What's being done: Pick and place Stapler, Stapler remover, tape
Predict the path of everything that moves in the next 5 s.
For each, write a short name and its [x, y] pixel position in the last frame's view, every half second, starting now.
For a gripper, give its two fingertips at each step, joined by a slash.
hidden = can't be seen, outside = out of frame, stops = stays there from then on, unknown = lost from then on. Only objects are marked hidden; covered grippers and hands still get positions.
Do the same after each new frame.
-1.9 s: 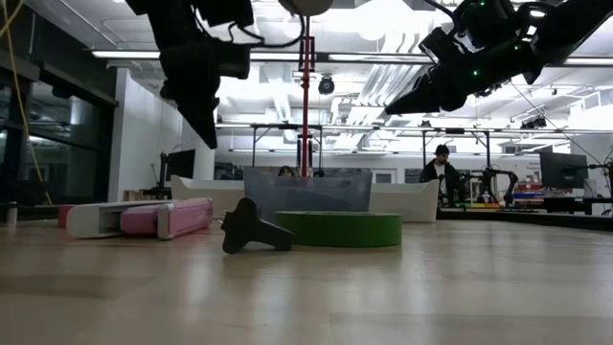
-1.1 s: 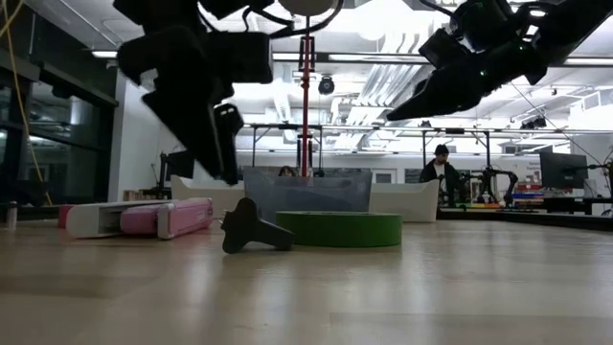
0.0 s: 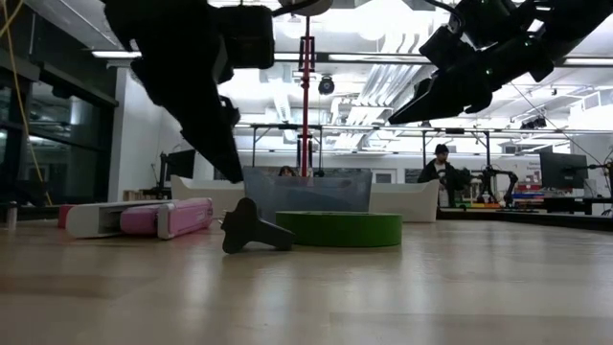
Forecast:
black staple remover: [255, 229] [255, 229] [255, 229] [255, 229] [260, 224] [265, 225] [238, 213] [257, 187] [291, 170] [304, 167] [318, 160]
robot's left gripper: [238, 180]/[227, 159] [236, 210]/[221, 194] [239, 222]/[225, 212] [245, 234]/[240, 228] [247, 242]/[246, 241] [247, 243]/[245, 243] [225, 222]/[224, 224] [246, 191]/[248, 195] [276, 175]/[281, 179] [299, 171]/[304, 175] [309, 165]/[314, 169]
robot's right gripper: [393, 122]/[388, 122] [395, 125]/[389, 125] [396, 126]/[390, 126] [397, 127]/[391, 127] [397, 128]/[391, 128] [397, 128]/[391, 128] [400, 129]/[393, 130] [401, 128]/[393, 130] [403, 123]/[393, 126] [384, 143]/[374, 141] [369, 156]/[358, 152]

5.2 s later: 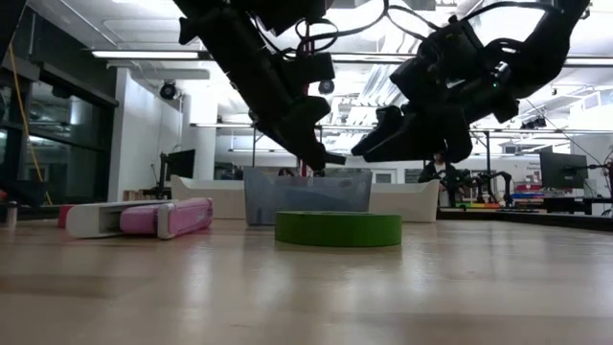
black staple remover: [325, 156] [336, 150] [327, 148] [284, 129] [237, 130] [214, 162] [203, 174] [204, 182] [210, 181] [215, 180] hidden
robot's left gripper: [316, 161]/[320, 164] [328, 156]/[333, 158] [317, 150]/[322, 154] [276, 131]/[279, 135] [230, 133]/[234, 137] [208, 166]/[213, 168] [202, 182]/[208, 182] [194, 189]/[205, 191] [195, 188]/[207, 190] [205, 179]/[216, 181] [214, 172]/[225, 174]
robot's right gripper: [363, 158]/[351, 153] [354, 159]/[343, 151] [357, 178]/[352, 168] [377, 146]/[375, 138] [401, 121]/[405, 114] [401, 128]/[407, 125] [402, 129]/[408, 126] stops

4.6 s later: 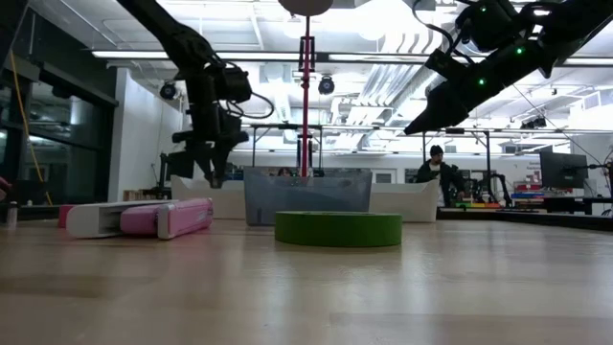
robot's left gripper: [210, 175]/[221, 177] [214, 172]/[225, 174] [213, 171]/[230, 173] [209, 174]/[225, 176] [193, 163]/[211, 164] [154, 158]/[172, 162] [115, 178]/[135, 185] [98, 188]/[123, 190] [103, 197]/[127, 199] [90, 212]/[115, 213] [78, 223]/[105, 225]

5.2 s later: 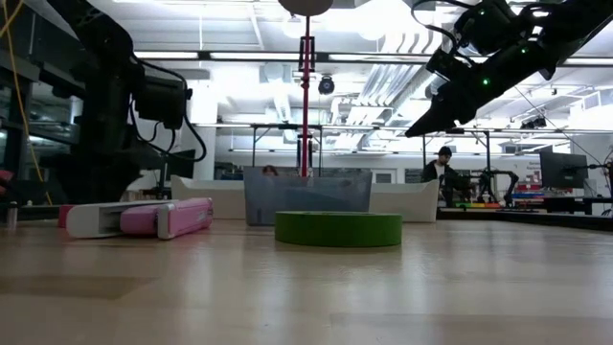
red tape roll: [94, 216] [94, 216] [103, 211] [139, 188] [186, 157] [250, 112] [288, 78] [293, 83] [299, 87] [305, 81] [311, 74]
robot's left gripper: [79, 224]/[100, 226] [83, 225]/[91, 226] [100, 215]/[106, 216] [120, 198]/[125, 199] [168, 165]/[173, 165] [251, 115]/[255, 113] [276, 87]/[280, 85] [286, 95]/[290, 94] [290, 92]/[294, 92] [300, 82]/[304, 81] [306, 79]/[309, 78]
robot's right gripper: [405, 136]/[407, 134] [405, 137]/[407, 135] [405, 137]/[408, 136] [405, 136]/[407, 135] [400, 123]/[399, 127] [383, 113]/[380, 118] [374, 95]/[370, 101] [346, 80]/[344, 87] [323, 74]/[318, 82] [323, 54]/[313, 64] [325, 47]/[314, 57]

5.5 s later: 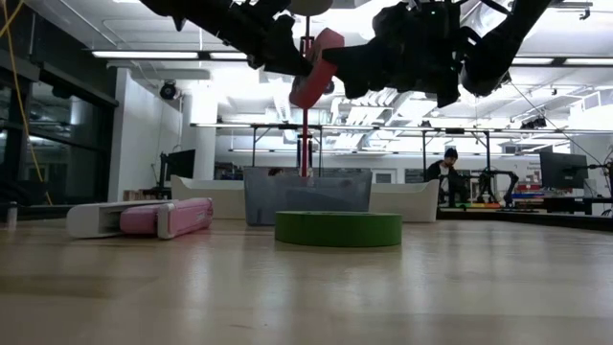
red tape roll: [317, 68] [331, 89] [346, 110] [359, 131] [371, 148] [382, 165] [390, 180] [388, 183] [385, 186] [376, 185] [373, 185]
robot's left gripper: [309, 77]/[312, 77] [305, 80]/[315, 78] [285, 83]/[298, 82] [265, 101]/[277, 103] [246, 111]/[257, 118] [238, 120]/[249, 128] [237, 122]/[248, 130] stops
robot's right gripper: [322, 50]/[318, 54] [320, 55]/[317, 58] [321, 94]/[320, 97] [357, 134]/[357, 133] [374, 139]/[376, 140] [387, 154]/[386, 154] [398, 187]/[395, 186] [400, 194]/[397, 193] [395, 195]/[392, 194] [383, 194]/[379, 193] [384, 194]/[380, 193]

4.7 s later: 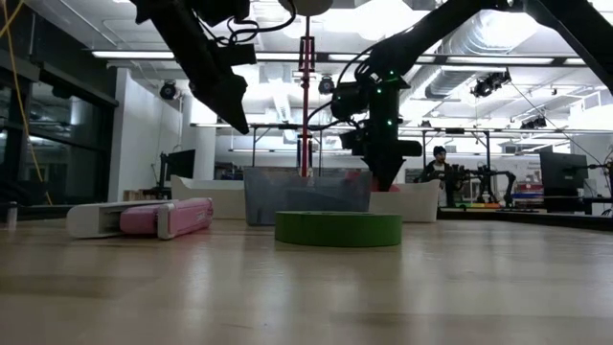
green tape roll: [338, 229] [338, 229] [338, 229] [338, 229] [338, 229] [338, 229] [338, 229] [342, 229] [347, 229] [352, 228] [376, 205]
robot's left gripper: [237, 125]/[247, 132] [236, 126]/[246, 133] [235, 126]/[245, 134] [236, 129]/[245, 135] [240, 131]/[248, 134] [238, 133]/[246, 136] [238, 134]/[245, 136] [238, 136]/[244, 137] [238, 136]/[244, 137] [236, 137]/[242, 138] [217, 146]/[221, 148]
robot's right gripper: [383, 194]/[379, 193] [384, 194]/[381, 193] [384, 195]/[377, 191] [379, 165]/[375, 162] [396, 159]/[394, 160] [409, 149]/[409, 152] [387, 157]/[392, 164] [372, 187]/[382, 195] [350, 225]/[363, 228] [354, 234]/[359, 234] [376, 188]/[378, 186]

